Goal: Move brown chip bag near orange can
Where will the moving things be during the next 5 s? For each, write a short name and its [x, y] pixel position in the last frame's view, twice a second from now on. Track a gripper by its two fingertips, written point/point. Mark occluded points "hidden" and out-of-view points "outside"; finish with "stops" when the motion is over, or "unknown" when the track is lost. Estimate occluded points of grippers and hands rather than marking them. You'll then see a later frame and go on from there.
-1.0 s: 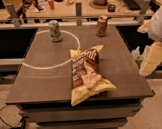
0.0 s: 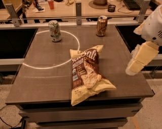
brown chip bag: [89, 74] [89, 74] [89, 74] [89, 74] [89, 74] [88, 74] [88, 73] [93, 69] [98, 66] [118, 62] [137, 57]
robot gripper: [130, 74]/[129, 68] [110, 79]/[109, 74] [96, 86]/[95, 80] [90, 90]/[90, 83] [85, 93]/[86, 86] [85, 95]/[85, 88] [85, 94]/[86, 88] [90, 89]/[91, 85] [95, 84]/[96, 81] [114, 76]/[114, 74] [132, 70]/[132, 68]

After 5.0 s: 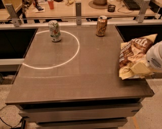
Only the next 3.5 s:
brown chip bag: [137, 57] [140, 57] [135, 54] [128, 48] [123, 45] [119, 41] [115, 40] [112, 40]
robot gripper: [132, 70]/[132, 68] [135, 68]/[134, 66] [130, 63]/[130, 62] [122, 56]/[122, 55] [117, 52]/[117, 51] [113, 48]/[113, 46] [109, 46]/[109, 45] [107, 46]/[107, 44]

